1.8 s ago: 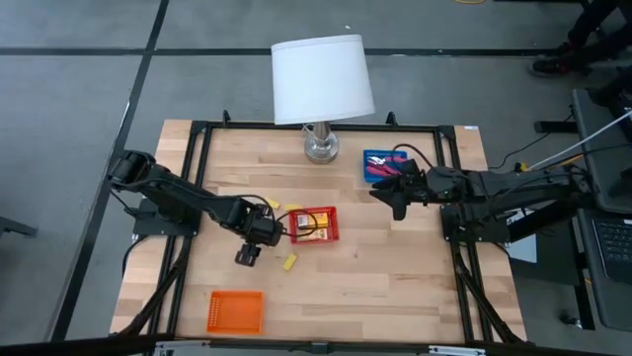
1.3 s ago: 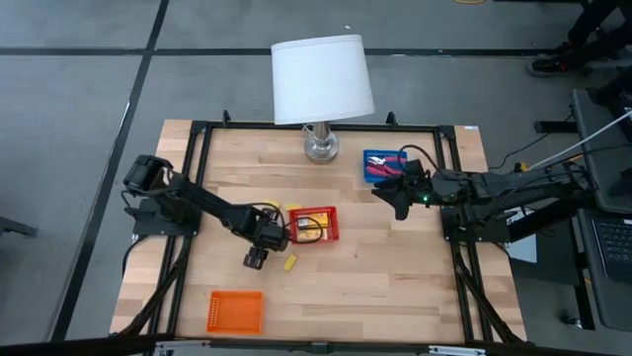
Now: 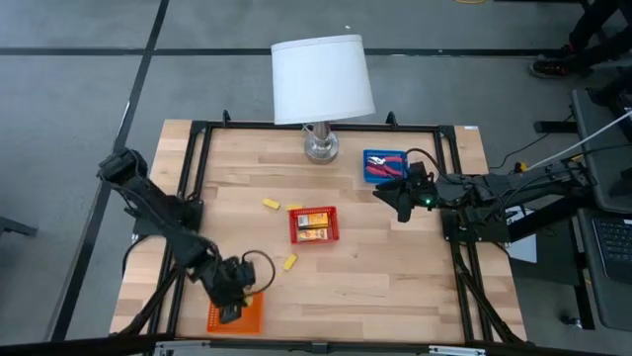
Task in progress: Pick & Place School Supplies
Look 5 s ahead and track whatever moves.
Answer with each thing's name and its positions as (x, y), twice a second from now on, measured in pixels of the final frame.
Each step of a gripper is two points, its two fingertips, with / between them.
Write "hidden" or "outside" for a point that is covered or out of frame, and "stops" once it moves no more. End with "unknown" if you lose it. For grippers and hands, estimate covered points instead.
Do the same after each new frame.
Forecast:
yellow block: (246, 300) (247, 318) stops
yellow block: (289, 262) (289, 262) (289, 262) hidden hidden hidden hidden hidden (246, 300) hidden hidden
robot's left gripper: (247, 300)/(247, 304) (248, 306)/(248, 320) (271, 260)/(275, 273) (284, 254)/(294, 264) (284, 257)/(297, 266) (284, 260)/(298, 269) (284, 261)/(290, 265) (262, 273)/(265, 277) (236, 311)/(238, 316) (242, 312)/(245, 319) (245, 283)/(253, 295)
robot's right gripper: (374, 192)/(376, 187) (374, 193)/(376, 188) (374, 191)/(377, 186) (374, 194)/(376, 188) (377, 195)/(378, 189) (379, 194)/(380, 188) (379, 194)/(380, 188) (380, 189)/(381, 183) (381, 180)/(382, 175) stops

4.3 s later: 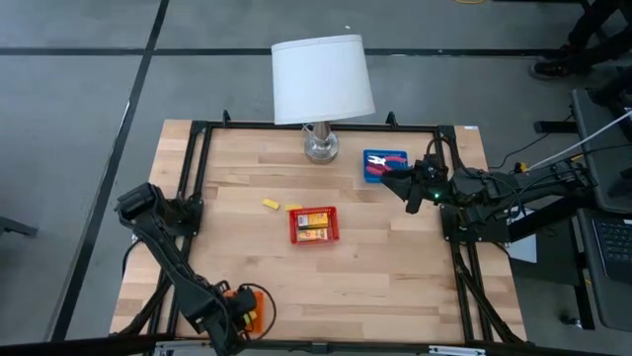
yellow block: (271, 204) (271, 204) (271, 204) (271, 204) hidden hidden hidden hidden hidden (250, 303) (251, 308)
robot's left gripper: (241, 319)/(243, 324) (242, 306)/(248, 319) (263, 239)/(267, 252) (260, 204)/(258, 214) (268, 201)/(264, 210) (274, 201)/(270, 210) (273, 204)/(271, 209) (273, 222)/(273, 226) (254, 282)/(254, 285) (247, 304)/(248, 309) (255, 292)/(256, 305)

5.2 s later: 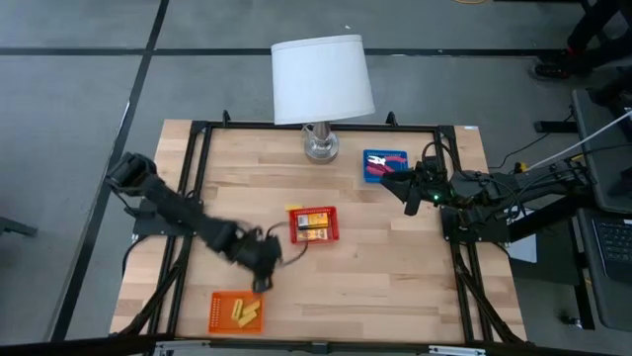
yellow block: (293, 207) (293, 207) (293, 207) hidden hidden hidden (254, 240) (245, 291) (248, 302) stops
robot's left gripper: (272, 265)/(274, 276) (282, 207)/(281, 219) (285, 200)/(284, 212) (293, 203)/(293, 214) (292, 205)/(292, 210) (278, 201)/(279, 205) (260, 228)/(261, 232) (240, 293)/(240, 297) (243, 298)/(242, 309) (278, 258)/(276, 272) (297, 208)/(295, 215)

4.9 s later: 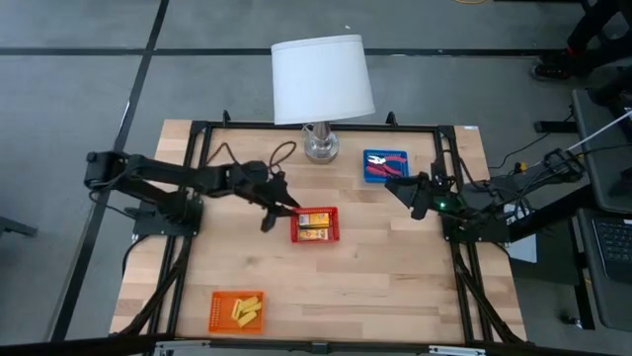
robot's left gripper: (301, 209)/(300, 216) (277, 210)/(276, 217) (264, 210)/(263, 217) (256, 211)/(254, 218) (251, 202)/(250, 209) stops
robot's right gripper: (386, 184)/(387, 180) (379, 187)/(381, 183) (386, 186)/(387, 183) (392, 192)/(394, 189) (396, 195)/(398, 191) (397, 201)/(399, 196) (365, 216)/(365, 207) (387, 205)/(384, 194) (403, 216)/(398, 207) (398, 209)/(396, 199) (397, 206)/(396, 196)

